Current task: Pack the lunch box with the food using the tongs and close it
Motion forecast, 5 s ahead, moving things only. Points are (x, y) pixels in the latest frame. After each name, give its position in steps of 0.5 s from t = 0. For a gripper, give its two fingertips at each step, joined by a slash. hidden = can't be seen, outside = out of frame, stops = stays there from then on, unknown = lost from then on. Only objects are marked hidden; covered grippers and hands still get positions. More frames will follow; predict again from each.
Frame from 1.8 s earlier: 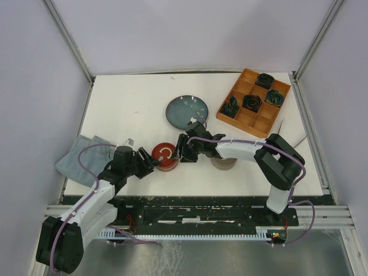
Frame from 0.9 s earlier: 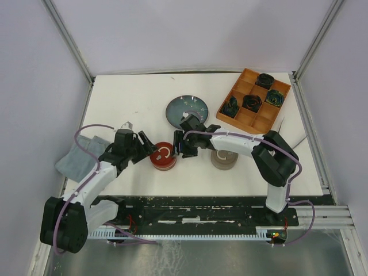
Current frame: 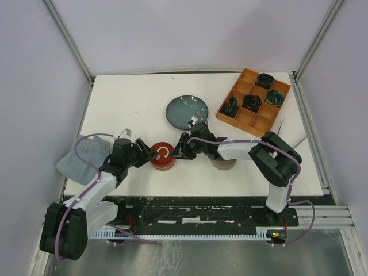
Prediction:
robot's left gripper: (150, 158)/(158, 153) (150, 158)/(157, 154) (151, 159)/(159, 154) (151, 160)/(158, 155) (153, 159)/(159, 154) (157, 175)/(164, 168) (146, 158)/(159, 150) (149, 158)/(161, 151) (149, 157)/(161, 151) (151, 153)/(159, 149) (151, 152)/(158, 148)

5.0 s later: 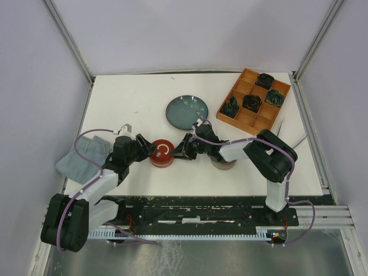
round container with red lid: (162, 153) (164, 155) (173, 160) (178, 162) stops
robot's left gripper: (151, 152)/(158, 148) (152, 155)/(158, 151) (162, 163)/(166, 161) (164, 168)/(172, 165) (162, 161)/(173, 157) (164, 164)/(172, 161) (163, 161)/(171, 159) (168, 154)/(175, 153) (163, 158)/(172, 156) (164, 157)/(174, 155) (164, 169)/(171, 168)
robot's right gripper: (171, 155)/(174, 157) (170, 154)/(178, 156) (182, 155)/(187, 156) (185, 160)/(193, 160) (186, 157)/(195, 157) (187, 165)/(191, 165) (185, 157)/(192, 156) (184, 154)/(190, 153) (185, 156)/(193, 154) (183, 163)/(191, 160) (186, 168)/(193, 167)

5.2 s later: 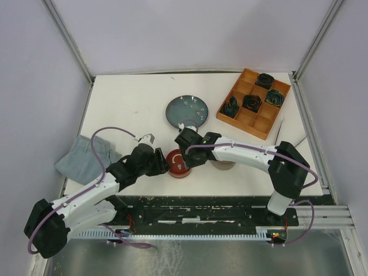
robot's left gripper: (161, 168)/(170, 166) (164, 160)/(174, 158) (163, 159)/(172, 157) (166, 159)/(175, 158) (165, 159)/(175, 158) (167, 158)/(176, 157) (172, 159)/(180, 158) (159, 148)/(176, 144) (107, 123)/(125, 112) (95, 118)/(114, 106) (91, 114)/(112, 103)
robot's right gripper: (186, 166)/(193, 164) (184, 158)/(191, 156) (185, 158)/(192, 156) (186, 159)/(192, 158) (186, 159)/(192, 157) (188, 158)/(192, 157) (194, 154)/(199, 153) (198, 140)/(211, 138) (257, 109)/(281, 113) (262, 106)/(287, 109) (265, 102)/(292, 104)

